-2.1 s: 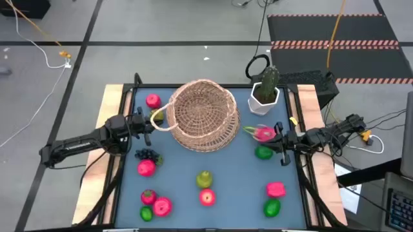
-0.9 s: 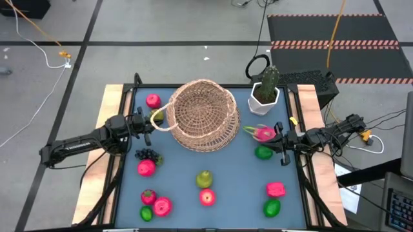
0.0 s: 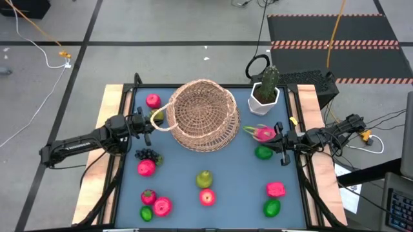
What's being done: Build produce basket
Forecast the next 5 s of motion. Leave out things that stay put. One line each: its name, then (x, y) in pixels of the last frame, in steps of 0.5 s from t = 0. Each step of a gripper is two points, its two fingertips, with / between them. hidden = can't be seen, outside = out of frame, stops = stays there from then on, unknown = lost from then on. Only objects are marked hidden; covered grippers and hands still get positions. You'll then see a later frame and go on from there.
robot's left gripper: (163, 121)/(163, 122) (163, 121)/(163, 122) (163, 121)/(163, 122) (163, 121)/(163, 122) (153, 102)/(154, 103) (151, 99)/(151, 100) (157, 104)/(158, 105) (156, 100)/(160, 105) (155, 101)/(161, 106) (154, 100)/(160, 105) (151, 99)/(158, 103)
robot's right gripper: (261, 146)/(261, 146) (261, 146)/(261, 146) (262, 144)/(262, 144) (268, 122)/(268, 122) (269, 100)/(276, 96) (271, 101)/(277, 97) (252, 122)/(254, 115) (256, 114)/(260, 109) (250, 116)/(256, 111) (262, 125)/(270, 119) (268, 135)/(273, 126)

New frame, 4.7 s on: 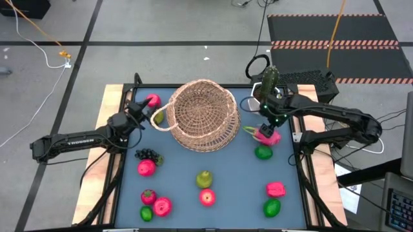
pink dragon fruit: (265, 135) (270, 140) (271, 140) (272, 140) (269, 140) (267, 139) stops
green lime: (263, 152) (264, 153) (262, 159) (261, 164) (261, 168) (261, 171) (262, 174) stops
robot's left gripper: (152, 98)/(158, 103) (151, 99)/(158, 103) (145, 95)/(152, 98) (143, 95)/(150, 98) (144, 96)/(151, 99) (143, 96)/(150, 98) (145, 97)/(152, 100) stops
robot's right gripper: (262, 131)/(269, 123) (267, 139)/(272, 130) (272, 142)/(276, 134) (271, 139)/(274, 135) (269, 127)/(272, 125) (254, 98)/(255, 97) (253, 116)/(257, 111) (271, 127)/(284, 122) (260, 125)/(273, 126) (254, 138)/(266, 139) (254, 127)/(262, 126)

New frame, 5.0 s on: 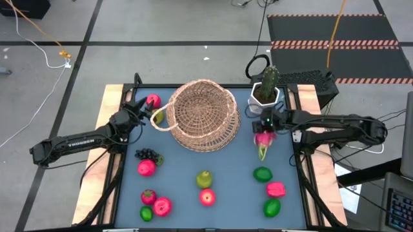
pink dragon fruit: (264, 140) (264, 134) (245, 114) (215, 104) (204, 102) (207, 101) (207, 99) (207, 99) (205, 100) stops
robot's left gripper: (148, 97)/(154, 100) (148, 98)/(155, 100) (150, 98)/(156, 101) (150, 98)/(156, 101) (153, 101)/(159, 105) (154, 105)/(160, 108) (158, 106)/(163, 110) (162, 108)/(165, 113) (171, 130)/(171, 138) (173, 123)/(175, 132) (173, 125)/(176, 133)
robot's right gripper: (254, 127)/(262, 126) (258, 117)/(266, 114) (231, 107)/(232, 99) (214, 94)/(217, 82) (193, 101)/(198, 90) (195, 100)/(203, 84) (203, 96)/(215, 79) (224, 119)/(232, 100) (256, 175)/(264, 163) (266, 182)/(276, 170) (260, 179)/(267, 165)

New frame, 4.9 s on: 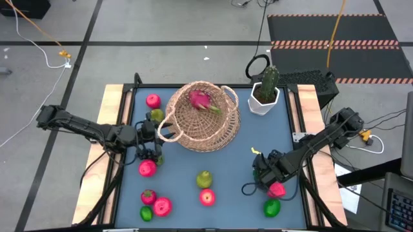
green lime: (261, 174) (253, 172) (240, 171) (219, 154) (210, 118) (195, 129) (178, 114) (181, 110) (177, 111) stops
red bell pepper: (276, 189) (276, 189) (276, 189) (276, 189) (276, 189) (276, 189) (276, 189) (276, 189) (275, 189) (270, 183) (255, 171)
robot's right gripper: (259, 178)/(267, 164) (260, 178)/(264, 166) (237, 177)/(240, 166) (216, 160)/(218, 145) (208, 125)/(213, 110) (207, 129)/(213, 111) (235, 176)/(234, 158) (270, 189)/(274, 174) (279, 195)/(278, 178) (275, 190)/(274, 175) (260, 177)/(259, 166)

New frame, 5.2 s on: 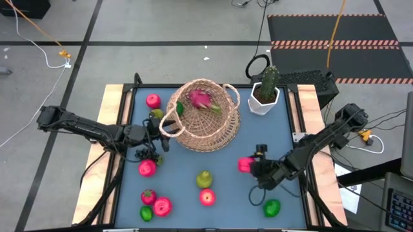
red bell pepper: (247, 165) (223, 132) (210, 108) (204, 113) (201, 123) stops
green lime: (272, 208) (272, 208) (272, 208) (272, 208) (272, 208) (272, 208) (273, 209) (272, 210) (270, 210) (267, 209) (258, 199)
robot's right gripper: (248, 171)/(248, 159) (212, 142)/(215, 128) (205, 114)/(211, 102) (210, 121)/(218, 104) (237, 193)/(235, 177) (270, 221)/(268, 205) (274, 219)/(269, 204) (273, 216)/(268, 202) (268, 215)/(265, 201) (265, 214)/(263, 201) (255, 203)/(253, 191)

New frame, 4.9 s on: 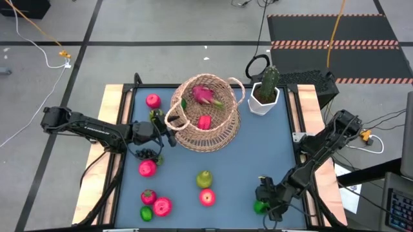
green lime: (262, 206) (241, 171) (221, 124) (213, 115) (213, 122) stops
green pear: (204, 179) (204, 179) (204, 179) (204, 179) (204, 179) (204, 179) (204, 177) (203, 173) (203, 168) (203, 141) (205, 104)
robot's right gripper: (258, 208)/(257, 196) (240, 178)/(238, 165) (211, 116)/(217, 103) (206, 118)/(214, 102) (209, 166)/(208, 148) (204, 176)/(204, 165) (205, 175)/(205, 172) (205, 173)/(205, 172) (205, 170)/(205, 169) (209, 148)/(209, 148) (212, 106)/(212, 106)

